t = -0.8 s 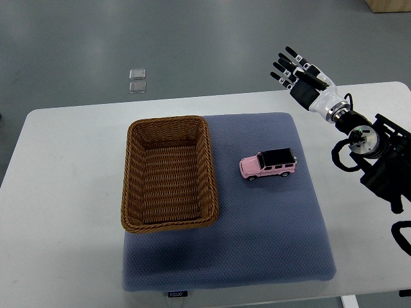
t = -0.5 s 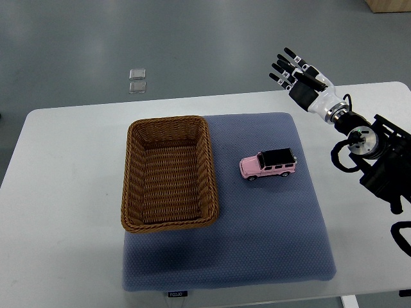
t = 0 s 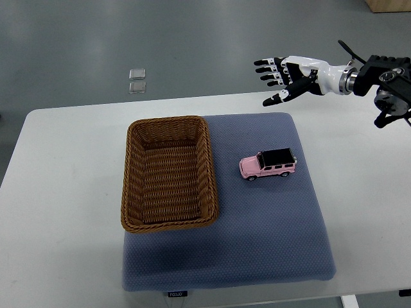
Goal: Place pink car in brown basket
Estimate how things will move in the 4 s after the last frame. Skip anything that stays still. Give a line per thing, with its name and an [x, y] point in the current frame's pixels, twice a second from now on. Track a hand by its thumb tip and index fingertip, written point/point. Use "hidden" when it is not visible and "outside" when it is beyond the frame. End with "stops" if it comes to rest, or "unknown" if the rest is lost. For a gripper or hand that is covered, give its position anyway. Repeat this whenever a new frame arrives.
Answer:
pink toy car: [268, 164] [268, 164] [272, 153] [277, 141] [258, 129] [198, 143] [178, 158] [176, 162] [171, 164]
black and white robot hand: [265, 104]/[255, 63] [284, 169]/[253, 131] [289, 159]/[262, 127] [294, 149]/[272, 123] [276, 138]/[256, 114] [217, 149]/[197, 125] [196, 162]/[176, 139] [197, 151]/[175, 120] [244, 103]/[230, 69]

